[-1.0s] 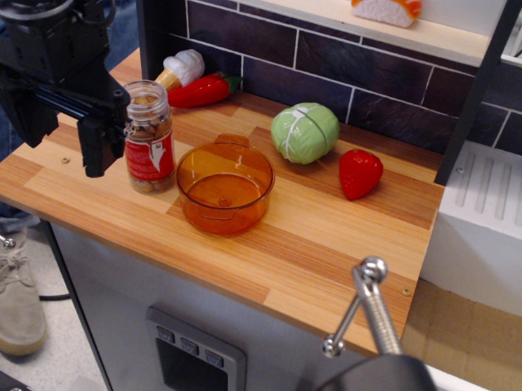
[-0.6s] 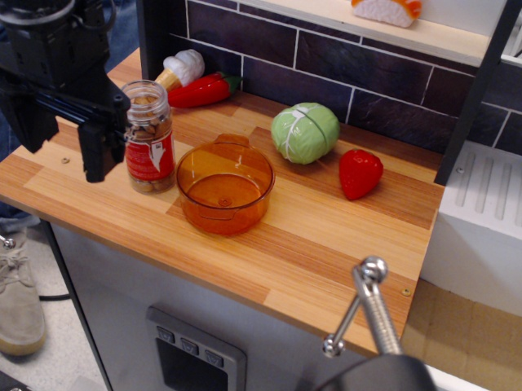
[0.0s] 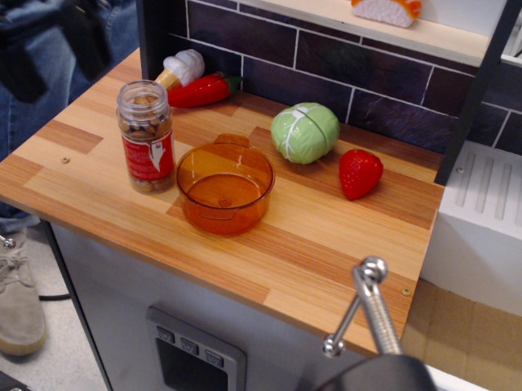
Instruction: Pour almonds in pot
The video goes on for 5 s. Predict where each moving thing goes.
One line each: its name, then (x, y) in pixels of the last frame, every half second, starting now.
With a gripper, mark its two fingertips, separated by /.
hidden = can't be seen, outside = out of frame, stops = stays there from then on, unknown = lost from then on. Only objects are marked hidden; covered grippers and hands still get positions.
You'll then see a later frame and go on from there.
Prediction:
clear almond jar with red label: (148, 138) (148, 138) (148, 138) (148, 140) (148, 145) (157, 149) (159, 95) (189, 88) (219, 80) (228, 84) (237, 88)
black robot gripper: (29, 99)/(97, 76) (27, 103)/(88, 76) (24, 106)/(78, 77) (80, 129)/(128, 103) (115, 160)/(162, 130) (125, 163)/(171, 134) (128, 111)/(175, 83) (158, 102)/(204, 76) (188, 93)/(234, 68) (196, 85)/(243, 65) (204, 77)/(252, 62)

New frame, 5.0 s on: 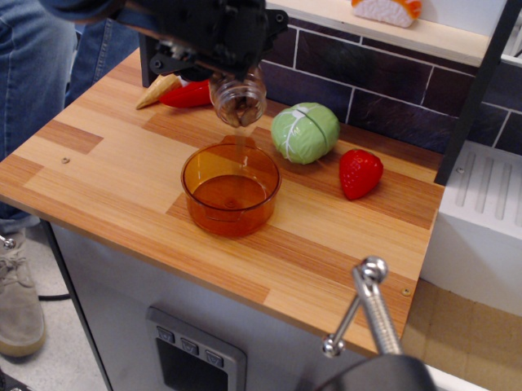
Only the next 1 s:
clear almond jar with red label: (237, 88) (238, 99) (239, 106)
black robot gripper: (204, 77)/(252, 62) (209, 82)/(258, 71) (210, 87)/(259, 77)

